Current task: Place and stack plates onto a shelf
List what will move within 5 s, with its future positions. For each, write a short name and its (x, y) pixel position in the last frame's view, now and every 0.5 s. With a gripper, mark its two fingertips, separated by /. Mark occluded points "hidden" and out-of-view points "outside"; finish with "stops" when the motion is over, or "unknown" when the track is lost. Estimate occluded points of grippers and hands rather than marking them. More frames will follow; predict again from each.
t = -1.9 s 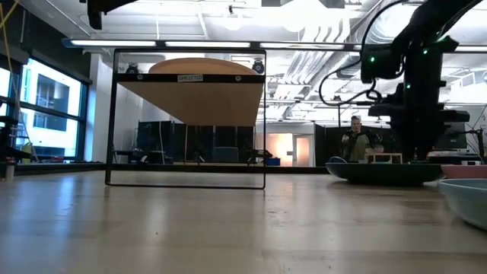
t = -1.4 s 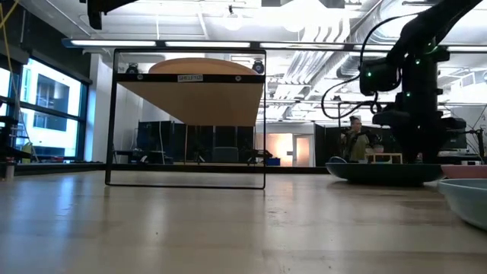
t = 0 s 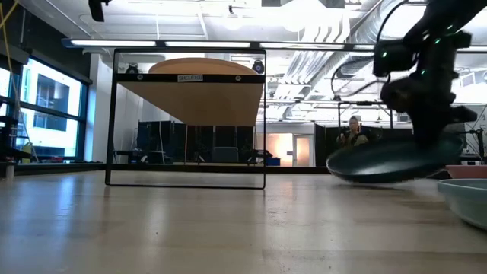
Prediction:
dark green plate: (395, 158) (366, 104) (327, 60) (279, 49) hidden hidden hidden hidden hidden hidden hidden
robot's right gripper: (422, 148)/(422, 148) (402, 107)/(402, 107) (363, 68)/(363, 68) (300, 61)/(300, 61) (256, 86)/(256, 86) (254, 88)/(254, 88) (246, 79)/(252, 86) (252, 76)/(260, 86) (317, 80)/(323, 90) (321, 46)/(324, 61) (323, 57)/(326, 73)

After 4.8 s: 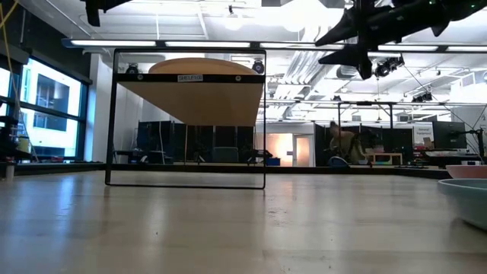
pink plate: (476, 174) (476, 174) (476, 174) (477, 174) (478, 174) (452, 175) (419, 176) (373, 174) (355, 174) stops
robot's right gripper: (315, 46)/(318, 60) (455, 66)/(455, 87) outside outside outside outside (426, 187)/(443, 192) (348, 151)/(361, 160) (401, 147)/(414, 150) (391, 174)/(406, 179) (385, 178)/(397, 183)

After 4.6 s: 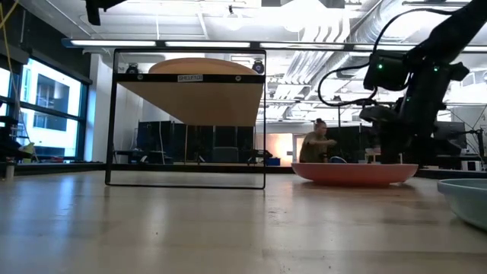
pink plate: (355, 174) (357, 170) (368, 139) (352, 76) hidden hidden hidden hidden hidden hidden hidden
robot's right gripper: (384, 174)/(399, 180) (388, 179)/(393, 181) (400, 135)/(400, 135) (381, 87)/(381, 87) (303, 60)/(303, 60) (248, 79)/(248, 79) (241, 85)/(241, 85) (239, 84)/(245, 90) (248, 74)/(257, 84) (256, 78)/(265, 88) (296, 38)/(300, 55)

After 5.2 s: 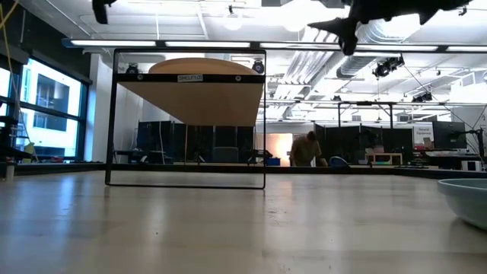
pale blue-green plate: (473, 202) (473, 202) (473, 202) (473, 202) (473, 202) (472, 189) (470, 156) (368, 6) (237, 12) (225, 29) (212, 45)
robot's right gripper: (309, 3)/(307, 25) outside/(309, 4) outside/(311, 20) outside outside outside outside (386, 23)/(386, 23) (268, 35)/(268, 35) (249, 67)/(249, 67) (250, 69)/(250, 69)

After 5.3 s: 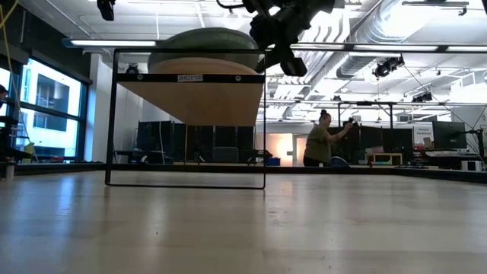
pale blue-green plate: (204, 55) (204, 60) (204, 60) (207, 62) (214, 69) (217, 72) stops
tan plate: (204, 75) (204, 75) (204, 75) (209, 77) (218, 79) (222, 81) stops
robot's left gripper: outside outside outside outside outside outside outside outside (164, 12)/(164, 1) (184, 56)/(184, 56) (186, 65)/(186, 65)
robot's right gripper: (248, 66)/(252, 72) (257, 50)/(264, 63) (266, 21)/(269, 36) (235, 45)/(235, 46) (236, 58)/(236, 58) (268, 50)/(268, 50) (295, 67)/(295, 67) stops

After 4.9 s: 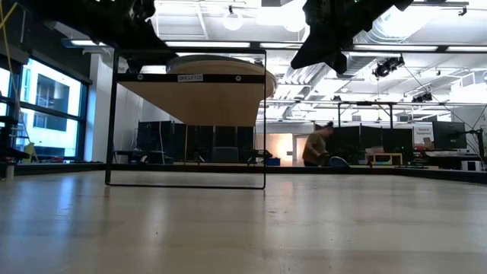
pale blue-green plate: (217, 72) (218, 72) (224, 73) (225, 73) (227, 73) (227, 73) (221, 73) (213, 72) (206, 71) stops
tan plate: (222, 81) (222, 81) (224, 81) (226, 81) (227, 81) (227, 81) (221, 80) (213, 78) (207, 77) stops
robot's left gripper: (186, 64)/(186, 64) (187, 71)/(187, 71) (193, 54)/(193, 54) outside outside outside outside outside outside stops
robot's right gripper: (293, 67)/(293, 67) (293, 67)/(293, 67) (292, 71)/(292, 71) (277, 79)/(277, 79) (270, 60)/(270, 60) (290, 77)/(290, 77) (282, 84)/(282, 84) (267, 87)/(267, 87) (272, 78)/(272, 78) (291, 21)/(291, 21) outside

